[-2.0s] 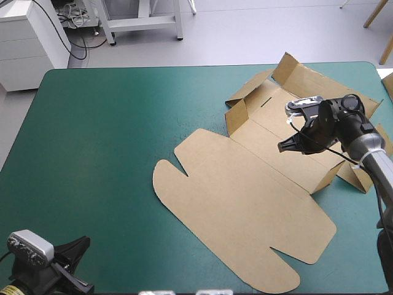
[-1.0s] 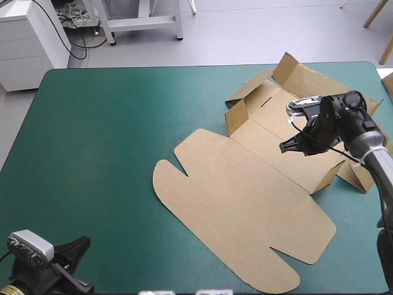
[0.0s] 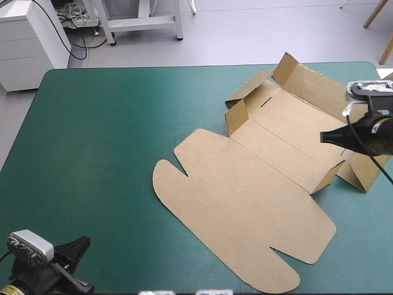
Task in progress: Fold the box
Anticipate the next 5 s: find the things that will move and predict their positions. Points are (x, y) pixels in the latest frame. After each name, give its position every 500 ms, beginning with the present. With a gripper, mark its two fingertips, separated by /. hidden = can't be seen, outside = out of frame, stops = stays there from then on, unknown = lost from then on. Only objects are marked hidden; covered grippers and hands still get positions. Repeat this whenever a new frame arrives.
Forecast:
brown cardboard box: (270, 170) (270, 170) (270, 170) (270, 170) (270, 170) (270, 170) (270, 170) (270, 170) (270, 170) (270, 173) (270, 181)
right gripper: (349, 138)/(352, 138) (350, 158)/(360, 160) (342, 165)/(374, 172) (338, 160)/(372, 172) (328, 158)/(361, 176) (326, 173)/(355, 187) (322, 173)/(349, 185) (318, 173)/(342, 184) (320, 175)/(334, 182) (325, 178)/(329, 179) (325, 178)/(328, 178)

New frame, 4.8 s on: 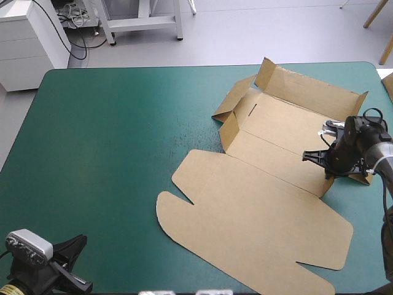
brown cardboard box: (271, 178) (272, 174) (270, 163) (244, 180) (215, 189) (207, 191) (201, 192) stops
right gripper: (327, 178)/(330, 179) (323, 161)/(326, 161) (311, 128)/(314, 127) (269, 129)/(271, 127) (226, 133)/(227, 130) (213, 137)/(214, 134) (210, 134)/(213, 127) (221, 122)/(231, 106) (241, 122)/(257, 99) (287, 173)/(302, 154) (302, 221)/(306, 217)

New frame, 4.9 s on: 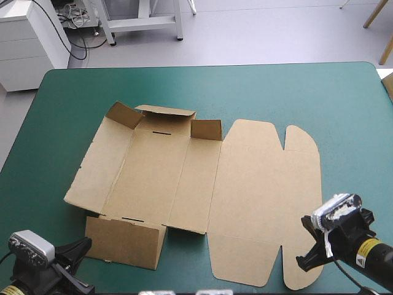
brown cardboard box: (201, 192) (201, 192) (201, 192) (201, 192) (201, 192) (201, 192) (201, 192) (202, 192) (199, 193) (192, 194) (193, 197)
left gripper: (87, 237)/(91, 240) (82, 231)/(93, 236) (76, 225)/(96, 233) (77, 208)/(101, 218) (91, 174)/(110, 185) (88, 154)/(103, 165) (78, 159)/(89, 168) (91, 172)/(101, 176) (98, 177)/(104, 178) (93, 172)/(97, 174) (105, 163)/(108, 165)
right gripper: (302, 220)/(306, 216) (302, 224)/(306, 221) (302, 229)/(305, 225) stops

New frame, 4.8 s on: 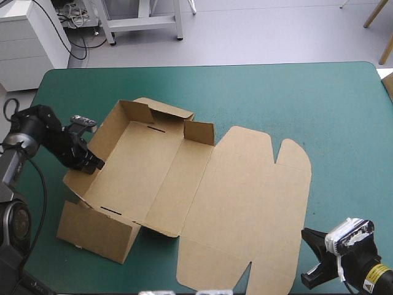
brown cardboard box: (189, 195) (199, 198) (210, 200) (215, 204) (211, 207) stops
left gripper: (90, 170)/(93, 172) (124, 155)/(126, 158) (159, 140)/(159, 143) (181, 137)/(181, 140) (182, 146)/(182, 150) stops
right gripper: (302, 232)/(305, 228) (302, 232)/(305, 228) (302, 232)/(305, 228) (302, 232)/(305, 228) (299, 234)/(308, 226) (299, 226)/(317, 215) (309, 203)/(333, 195) (297, 177)/(322, 170) (286, 152)/(312, 145) (276, 128)/(303, 121) (278, 135)/(303, 126)

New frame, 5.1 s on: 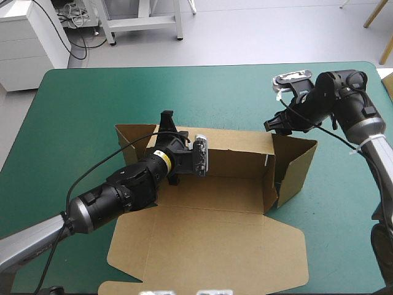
brown cardboard box: (211, 208) (208, 209) (207, 209) (207, 210) (206, 210) (207, 211) (209, 211) (211, 211) (209, 214) (206, 212) (221, 207)
left gripper: (181, 147)/(181, 151) (181, 147)/(181, 151) (181, 147)/(181, 151) (181, 147)/(181, 151) (181, 148)/(181, 152) (182, 150)/(182, 154) (182, 151)/(182, 155) (182, 152)/(182, 156) (196, 153)/(193, 188) (195, 165)/(191, 197) (179, 134)/(183, 167)
right gripper: (278, 136)/(303, 127) (282, 152)/(305, 143) (280, 171)/(302, 161) (275, 186)/(296, 173) (266, 189)/(284, 177) (258, 187)/(273, 178) (261, 185)/(271, 180) (263, 183)/(270, 182) (259, 179)/(264, 178) (254, 174)/(259, 173) (271, 164)/(277, 163)

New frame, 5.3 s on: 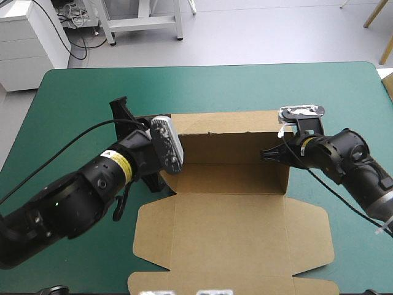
brown cardboard box: (229, 205) (234, 200) (238, 200) (241, 202) (244, 205) (243, 206) (243, 206) (243, 206) (245, 203) (252, 188) (255, 165)
left gripper: (170, 116)/(178, 151) (107, 106)/(126, 130) (84, 136)/(102, 151) (86, 191)/(96, 199) (87, 234)/(91, 237) (87, 235)/(90, 238) (87, 235)/(90, 238) (87, 235)/(90, 238) (87, 235)/(90, 238) (84, 233)/(93, 240) (77, 228)/(101, 245)
right gripper: (281, 158)/(287, 158) (290, 148)/(296, 148) (289, 140)/(295, 140) (282, 135)/(287, 135) (276, 129)/(284, 128) (278, 119)/(298, 115) (285, 119)/(310, 114) (281, 146)/(305, 143) (279, 153)/(295, 149) (296, 135)/(301, 134) (317, 119)/(323, 118)

